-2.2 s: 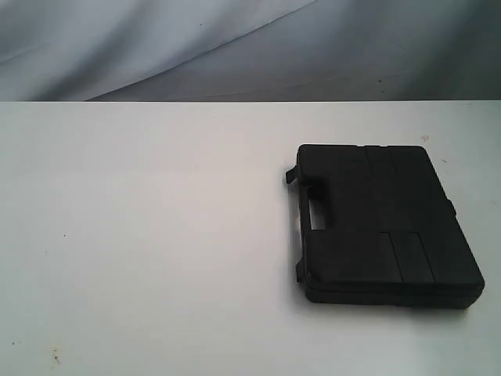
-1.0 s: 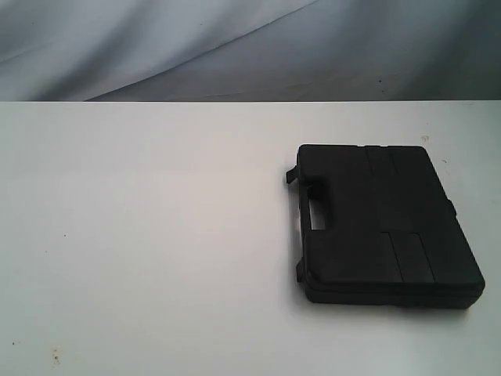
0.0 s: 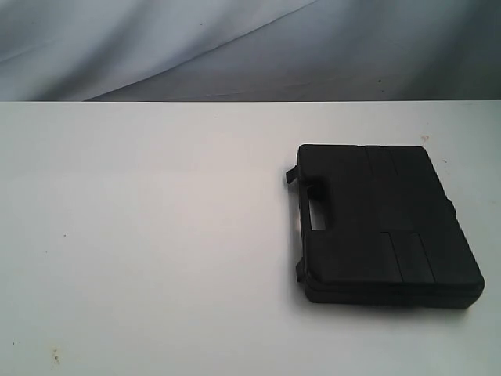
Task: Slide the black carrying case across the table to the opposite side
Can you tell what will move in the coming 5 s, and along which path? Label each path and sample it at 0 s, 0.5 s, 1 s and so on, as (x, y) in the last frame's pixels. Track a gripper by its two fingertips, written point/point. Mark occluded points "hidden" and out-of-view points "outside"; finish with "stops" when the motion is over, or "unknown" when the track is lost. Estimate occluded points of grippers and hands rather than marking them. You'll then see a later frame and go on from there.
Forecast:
black carrying case: (383, 224) (383, 224) (383, 224) (383, 224) (383, 224) (383, 224) (383, 224) (383, 224) (381, 223) (357, 216) (312, 206)
robot's right gripper: outside (469, 162)/(469, 162) (369, 160)/(369, 160) (325, 167)/(325, 167) (303, 198)/(303, 198) (296, 202)/(300, 202) (286, 210)/(306, 210) (286, 224)/(302, 224) (288, 224)/(299, 225) (277, 220)/(287, 221) (220, 210)/(230, 210)

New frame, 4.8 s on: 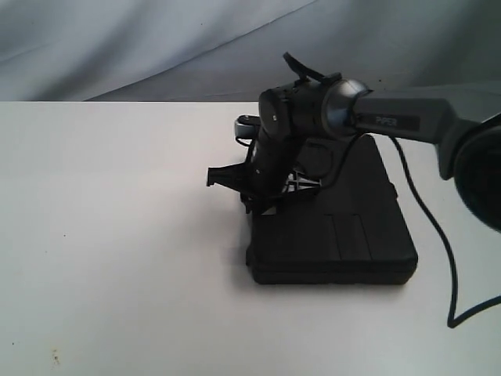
black carrying case: (326, 208) (296, 204) (289, 204) (289, 204) stops
robot's right gripper: (241, 213)/(251, 214) (208, 207)/(218, 209) (203, 206)/(213, 208) (201, 206)/(213, 208) (191, 202)/(215, 207) (199, 180)/(225, 183) (215, 165)/(216, 165) (265, 176)/(265, 176) (351, 172)/(351, 172) (436, 186)/(436, 186) outside

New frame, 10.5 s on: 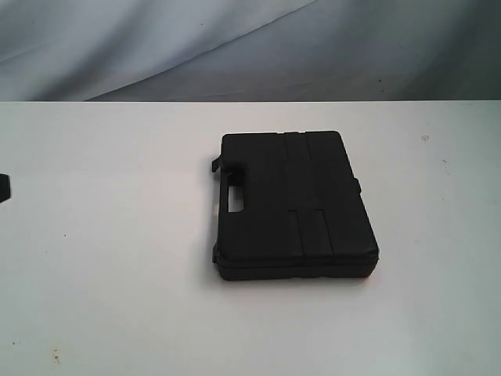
black carrying case: (293, 205) (293, 205) (293, 205) (293, 205) (293, 205) (293, 205) (293, 205) (293, 205) (293, 205) (291, 206) (261, 212)
robot's left gripper: (6, 188)/(6, 188) (149, 173)/(149, 173) (190, 161)/(190, 161) (230, 166)/(230, 166) (230, 181)/(230, 181) (222, 172)/(251, 172) (220, 191)/(248, 192) (220, 197)/(247, 198) (225, 200)/(241, 202) (226, 199)/(238, 200) (205, 204)/(215, 203)

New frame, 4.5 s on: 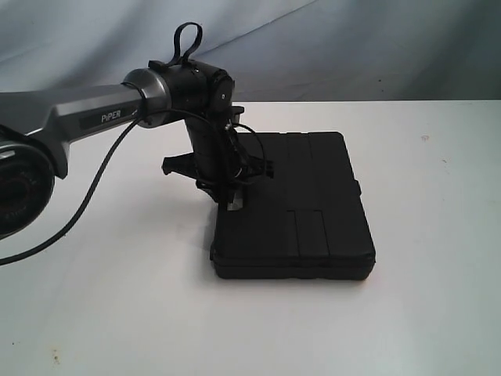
black carrying case: (291, 206) (261, 212) (218, 215) (185, 215) (156, 215) (131, 215) (126, 215) stops
robot's left gripper: (226, 199)/(238, 200) (205, 204)/(215, 203) (158, 208)/(168, 208) (125, 210)/(136, 210) (101, 210)/(112, 211) (77, 211)/(87, 211) (68, 212)/(78, 213) (67, 212)/(79, 212) (50, 207)/(78, 208) (41, 170)/(71, 170) (7, 151)/(40, 147)

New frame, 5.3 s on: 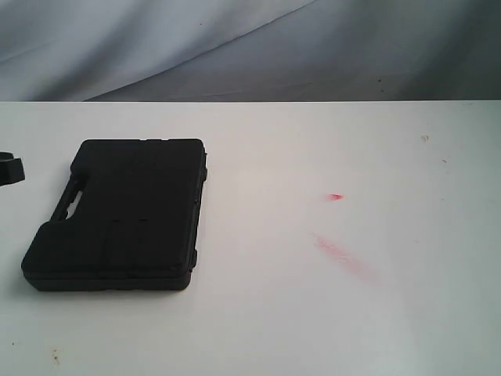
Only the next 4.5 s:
robot's left gripper: outside/(17, 162) outside outside outside outside outside outside stops

